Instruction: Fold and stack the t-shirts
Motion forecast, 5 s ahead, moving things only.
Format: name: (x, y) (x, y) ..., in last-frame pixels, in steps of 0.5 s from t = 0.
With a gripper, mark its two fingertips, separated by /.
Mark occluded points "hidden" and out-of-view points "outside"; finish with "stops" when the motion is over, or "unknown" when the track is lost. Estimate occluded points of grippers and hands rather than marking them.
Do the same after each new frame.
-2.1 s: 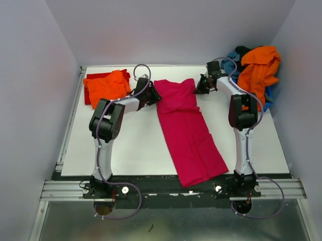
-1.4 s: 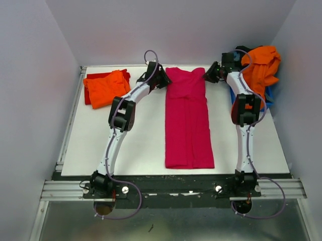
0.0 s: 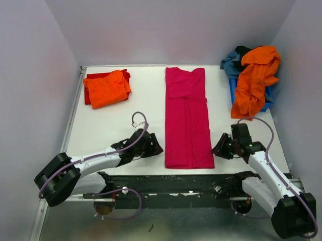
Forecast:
magenta t-shirt: (188, 119) (188, 119) (188, 119) (188, 119) (188, 119) (187, 113) (186, 107) stops
robot's left gripper: (152, 152)/(163, 150) (159, 157)/(168, 154) (160, 160)/(167, 158) (160, 165)/(166, 163) (164, 165)/(164, 165) (167, 149)/(167, 149) (163, 112)/(163, 112) (160, 121)/(166, 119) (158, 130)/(165, 128) (165, 126)/(165, 126) (165, 118)/(165, 118)
robot's right gripper: (211, 151)/(216, 154) (210, 161)/(214, 163) (211, 167)/(215, 169) (212, 166)/(212, 166) (211, 164)/(211, 164) (210, 150)/(210, 150) (205, 115)/(205, 115) (205, 119)/(205, 119) (204, 126)/(204, 126) (203, 123)/(203, 123) (204, 114)/(204, 114)

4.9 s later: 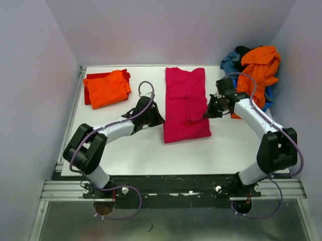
magenta t-shirt: (186, 105) (187, 100) stops
robot's left gripper: (165, 121)/(165, 121) (171, 98)/(171, 98) (168, 99)/(168, 99) (167, 96)/(167, 96) (165, 95)/(165, 95) (158, 95)/(170, 94) (159, 113)/(168, 111) (163, 115)/(171, 112) (164, 119)/(170, 117) (163, 125)/(169, 123) (165, 127)/(171, 125)
robot's right gripper: (204, 117)/(204, 117) (209, 103)/(209, 103) (209, 98)/(209, 98) (207, 95)/(207, 95) (207, 94)/(207, 94) (205, 97)/(214, 103) (209, 117)/(215, 121) (208, 118)/(212, 120) (211, 123)/(211, 123) (210, 125)/(213, 127) (209, 126)/(212, 128)

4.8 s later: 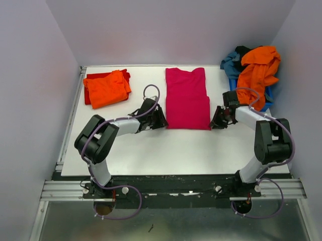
magenta t-shirt: (187, 99) (187, 99) (187, 100) (187, 103) (187, 110) (188, 113) (188, 117) (188, 122) (188, 122) (189, 116) (189, 108)
robot's left gripper: (163, 126)/(169, 124) (165, 126)/(170, 125) (166, 125)/(168, 125) (165, 127)/(165, 127) (161, 131)/(161, 131) (164, 127)/(164, 127) (163, 143)/(163, 143) (161, 150)/(169, 149) (164, 153)/(167, 153) (169, 141)/(169, 141) (166, 110)/(166, 110)
robot's right gripper: (209, 126)/(213, 128) (209, 127)/(211, 128) (208, 127)/(210, 128) (210, 131)/(210, 131) (211, 135)/(211, 135) (213, 134)/(213, 134) (212, 147)/(212, 147) (212, 153)/(212, 153) (212, 153)/(212, 153) (213, 145)/(213, 145) (213, 118)/(213, 118)

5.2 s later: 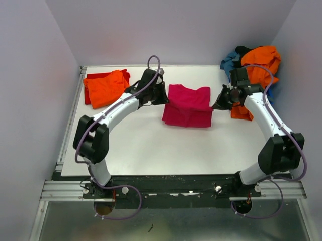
magenta t-shirt: (188, 107) (190, 103) (192, 101) stops
robot's left gripper: (169, 102)/(169, 102) (172, 88)/(172, 88) (172, 88)/(172, 88) (165, 86)/(173, 83) (170, 84)/(178, 82) (171, 84)/(179, 83) (176, 85)/(176, 85) (173, 88)/(173, 88) (168, 81)/(170, 81) (169, 84)/(176, 82) (170, 87)/(176, 85)
robot's right gripper: (213, 108)/(213, 108) (216, 94)/(216, 94) (215, 85)/(215, 85) (214, 88)/(220, 92) (214, 89)/(220, 92) (211, 87)/(215, 89) (211, 87)/(211, 87) (211, 87)/(211, 87) (210, 81)/(210, 81) stops

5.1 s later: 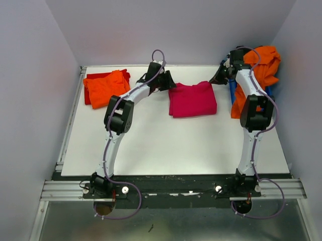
robot's left gripper: (170, 87)/(177, 86) (171, 89)/(176, 88) (172, 89)/(176, 88) (174, 88)/(174, 88) (170, 83)/(170, 83) (170, 76)/(170, 76) (163, 82)/(174, 78) (163, 91)/(172, 86) (168, 88)/(175, 84) (169, 90)/(176, 86) (166, 90)/(173, 87)
robot's right gripper: (210, 82)/(210, 82) (210, 82)/(210, 82) (210, 82)/(210, 82) (210, 82)/(210, 82) (210, 81)/(210, 81) (209, 72)/(209, 72) (204, 76)/(215, 82) (207, 86)/(216, 90) (206, 90)/(215, 94) (208, 88)/(216, 92) (208, 87)/(216, 91)

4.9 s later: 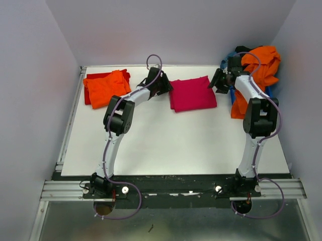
magenta t-shirt: (192, 94) (192, 94) (184, 100) (173, 107) (163, 114) (160, 115) stops
robot's left gripper: (166, 91)/(173, 87) (173, 88)/(173, 88) (162, 101)/(162, 101) (148, 116)/(148, 116) (139, 112)/(139, 112) (133, 112)/(140, 109) (133, 112)/(140, 108) (129, 111)/(138, 107) (131, 110)/(139, 106) stops
robot's right gripper: (208, 87)/(216, 91) (208, 87)/(216, 92) (206, 96)/(216, 101) (200, 104)/(202, 104) (191, 117)/(191, 117) (189, 125)/(189, 125) (189, 111)/(189, 111) (183, 125)/(183, 125) (184, 114)/(195, 115) (173, 102)/(183, 105) (173, 102)/(181, 105)

